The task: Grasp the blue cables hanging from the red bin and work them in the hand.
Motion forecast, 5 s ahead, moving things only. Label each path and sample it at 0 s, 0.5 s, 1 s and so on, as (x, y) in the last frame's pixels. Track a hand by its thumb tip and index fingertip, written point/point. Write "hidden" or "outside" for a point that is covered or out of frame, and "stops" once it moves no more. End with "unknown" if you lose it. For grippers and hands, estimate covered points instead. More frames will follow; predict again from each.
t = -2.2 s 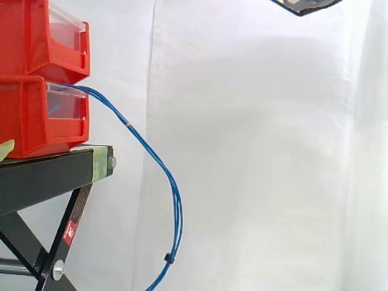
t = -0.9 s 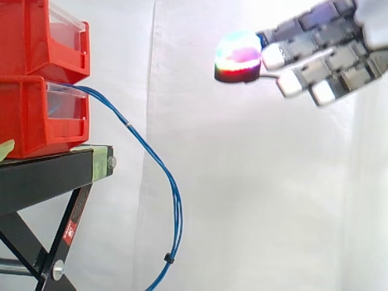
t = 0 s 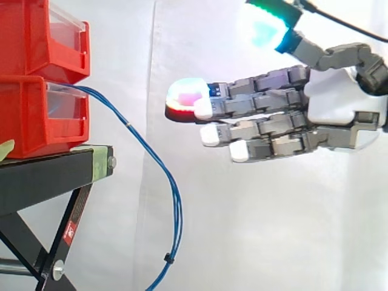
blue cable bundle: (166, 171) (166, 171) (165, 171) (164, 172) (166, 172) (166, 172) (166, 172) (166, 172) (166, 173) (164, 176) (162, 178)
five-fingered robot hand: (249, 29)/(172, 92) (191, 32)/(126, 89) (196, 46)/(135, 103) (202, 60)/(145, 117) (212, 55)/(153, 117) (197, 51)/(133, 113) (187, 63)/(124, 130) (176, 85)/(114, 150) (166, 112)/(104, 170) (155, 139)/(92, 195) (152, 149)/(86, 202)

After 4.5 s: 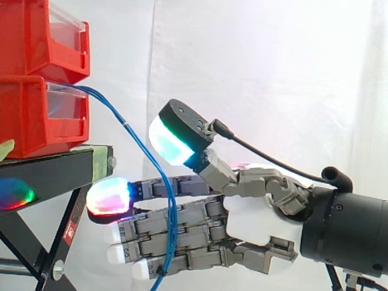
blue cable bundle: (164, 176) (162, 178) (164, 179) (175, 174) (181, 174) (182, 175) (190, 176) (187, 175) (185, 179) (187, 189) (189, 196)
five-fingered robot hand: (155, 139)/(92, 195) (152, 149)/(86, 202) (149, 153)/(81, 205) (151, 135)/(79, 192) (152, 139)/(78, 198) (150, 148)/(78, 218) (149, 157)/(84, 235) (140, 157)/(77, 238) (130, 178)/(75, 248) (125, 232)/(86, 272) (121, 269)/(94, 290)

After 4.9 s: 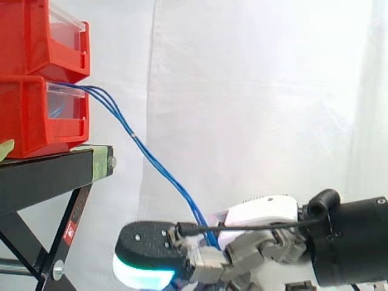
blue cable bundle: (188, 198) (193, 188) (197, 177) (202, 167) stops
five-fingered robot hand: (121, 275)/(94, 290) (120, 249)/(93, 287) (118, 223)/(91, 283) (117, 197)/(90, 279) stops

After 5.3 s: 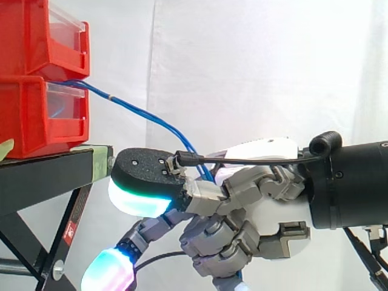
blue cable bundle: (202, 167) (202, 167) (202, 167) (202, 167) (202, 167) (202, 167) (206, 158) (227, 119) (245, 113) (247, 103) (238, 85)
five-fingered robot hand: (116, 197)/(89, 278) (116, 198)/(89, 278) (116, 198)/(89, 278) (116, 198)/(89, 278) (116, 200)/(88, 275) (117, 205)/(81, 260) (122, 189)/(85, 243) (144, 113)/(105, 176) (180, 75)/(149, 133) (189, 68)/(165, 114) (174, 63)/(155, 95)

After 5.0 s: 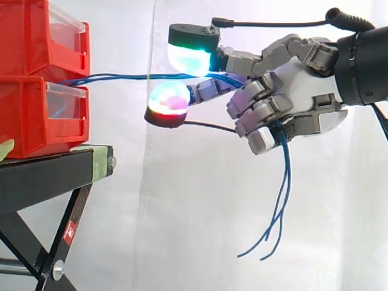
blue cable bundle: (238, 85) (230, 74) (226, 65) (226, 67) (226, 69) (227, 71) (226, 71) (226, 70) (226, 70) (226, 69) (226, 61)
five-fingered robot hand: (174, 63)/(155, 95) (164, 46)/(146, 79) (158, 49)/(142, 67) (158, 54)/(142, 72) (158, 59)/(141, 76) (157, 62)/(141, 79) (156, 56)/(142, 80) (155, 50)/(143, 80) (153, 48)/(143, 81) (153, 55)/(144, 79) (155, 46)/(147, 72)

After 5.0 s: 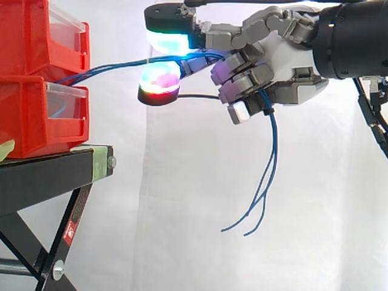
blue cable bundle: (226, 61) (226, 61) (226, 62) (227, 62) (225, 58) (220, 50) (219, 49) (219, 48) (218, 47) (217, 47) (215, 46)
five-fingered robot hand: (155, 46)/(147, 72) (152, 47)/(142, 73) (150, 48)/(137, 74) (148, 49)/(133, 75) (144, 42)/(132, 69) (137, 28)/(130, 56) (136, 28)/(129, 55) (136, 32)/(125, 56) (136, 36)/(122, 57) (135, 37)/(119, 57) (134, 37)/(115, 56)

